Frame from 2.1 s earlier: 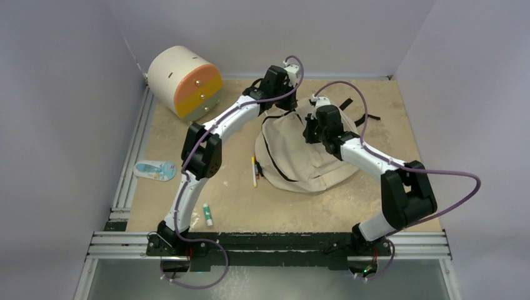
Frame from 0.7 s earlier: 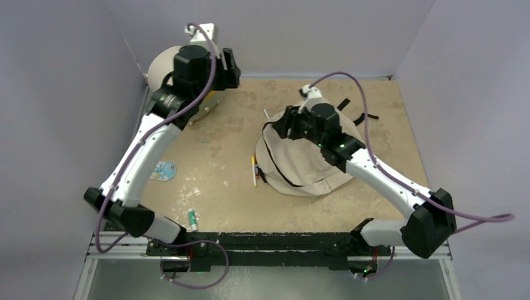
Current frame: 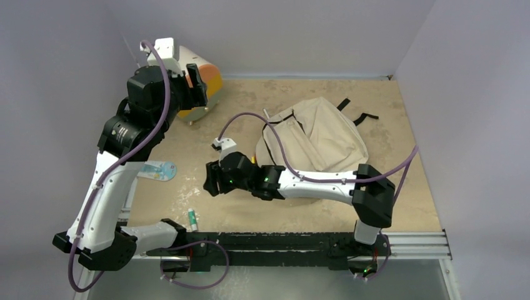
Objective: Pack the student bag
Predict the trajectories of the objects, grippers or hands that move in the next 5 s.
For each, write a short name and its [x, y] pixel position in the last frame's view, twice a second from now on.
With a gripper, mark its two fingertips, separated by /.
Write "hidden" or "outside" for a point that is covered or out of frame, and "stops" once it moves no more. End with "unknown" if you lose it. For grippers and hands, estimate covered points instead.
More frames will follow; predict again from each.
beige backpack: [311, 150] [311, 150] [311, 150] [311, 150] [311, 150] [312, 150] [314, 149] [317, 148] [320, 148] stops
robot's left gripper: [181, 86]/[205, 84] [199, 114]/[219, 113] [207, 120]/[227, 120] [212, 119]/[231, 119] [213, 122]/[232, 122] [215, 124]/[234, 123] [226, 125]/[243, 124] [281, 134]/[293, 135] [298, 147]/[308, 148] stops
robot's right gripper: [206, 184]/[217, 178] [299, 112]/[315, 116] [309, 129]/[326, 130] [305, 136]/[322, 135] [302, 141]/[320, 137] [304, 142]/[310, 141] [317, 135]/[317, 135] [319, 135]/[319, 135] [321, 135]/[326, 136] [326, 135]/[329, 135] [326, 133]/[333, 133]

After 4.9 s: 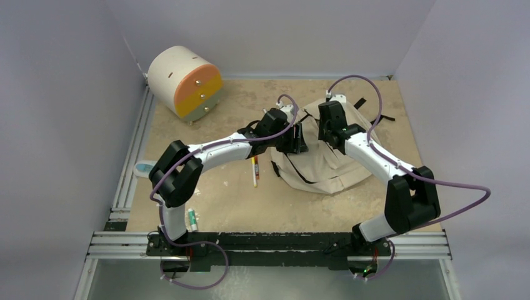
robot's left gripper: [297, 148]/[307, 149] [296, 149]/[306, 150] [293, 151]/[303, 152] [289, 152]/[299, 152] [270, 140]/[282, 139] [246, 148]/[259, 147] [249, 149]/[261, 147] [248, 152]/[260, 150] [248, 152]/[260, 151] [251, 133]/[265, 130] [261, 124]/[278, 120]
robot's right gripper: [325, 133]/[333, 133] [326, 136]/[330, 136] [331, 128]/[331, 128] [340, 117]/[340, 117] [342, 108]/[342, 108] [326, 118]/[334, 118] [320, 124]/[329, 124] [318, 131]/[327, 131] [327, 128]/[327, 128] [332, 117]/[332, 117] [332, 121]/[332, 121]

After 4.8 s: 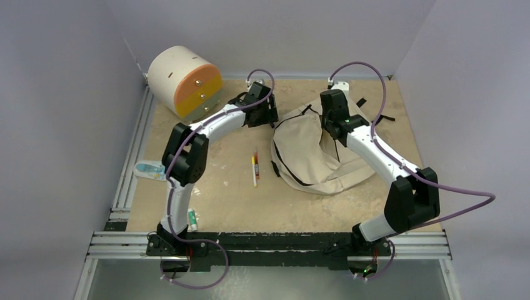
white marker with blue cap: [269, 118] [269, 118] [269, 118] [263, 119] [261, 120] [258, 119] [257, 115] [291, 132] [305, 139] [315, 140] [322, 138]
robot's left gripper: [261, 123]/[276, 120] [262, 120]/[278, 116] [259, 119]/[272, 118] [255, 123]/[262, 123] [256, 120]/[264, 121] [258, 120]/[259, 120] [257, 113]/[258, 113] [291, 128]/[292, 128] [306, 137]/[307, 137] [316, 139]/[317, 139] [322, 134]/[323, 134]

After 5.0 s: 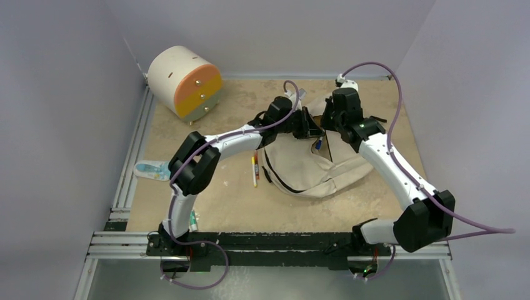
white marker with blue cap: [322, 138] [327, 147] stops
robot's left gripper: [323, 134]/[324, 134] [326, 133]/[333, 131] [305, 139]/[315, 137] [263, 147]/[274, 146] [255, 150]/[267, 149] [252, 149]/[264, 148] [242, 167]/[252, 165] [244, 170]/[254, 168] [247, 170]/[255, 170] [246, 171]/[251, 171] [246, 168]/[249, 168]
robot's right gripper: [322, 118]/[322, 118] [324, 119]/[324, 119] [334, 117]/[334, 117] [337, 116]/[337, 116] [336, 119]/[336, 119] stops

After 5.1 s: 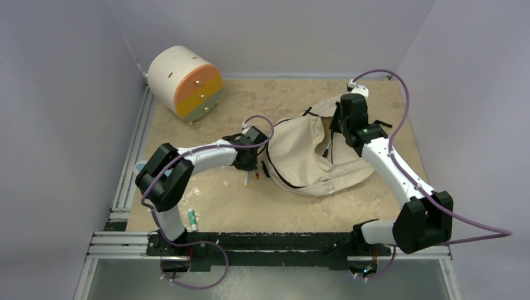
white marker with yellow cap: [248, 171] [254, 151] [288, 139] hidden hidden hidden hidden hidden hidden hidden hidden
robot's left gripper: [247, 168]/[248, 168] [250, 149]/[252, 149] [293, 138]/[295, 138] [320, 137]/[321, 137] [330, 134]/[332, 134] [327, 136]/[336, 135] [300, 138]/[309, 139] [253, 152]/[264, 151] [249, 160]/[259, 159] [250, 160]/[260, 161] [251, 160]/[254, 160]

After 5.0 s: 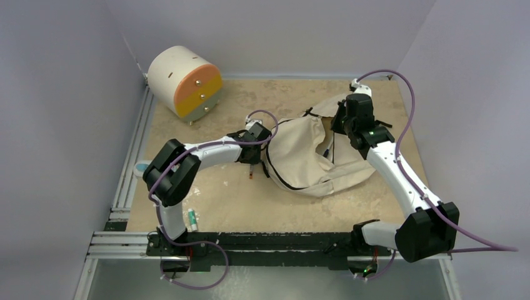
red-orange pen: [253, 164] [260, 159] [285, 156] [308, 148] [323, 142] [328, 148] [330, 153] stops
robot's left gripper: [251, 160]/[253, 160] [249, 143]/[251, 143] [287, 145]/[289, 146] [309, 148]/[311, 148] [326, 138]/[328, 138] [333, 133]/[335, 133] [330, 134]/[336, 134] [304, 135]/[312, 135] [239, 155]/[250, 153] [193, 209]/[209, 200] [185, 221]/[200, 207]

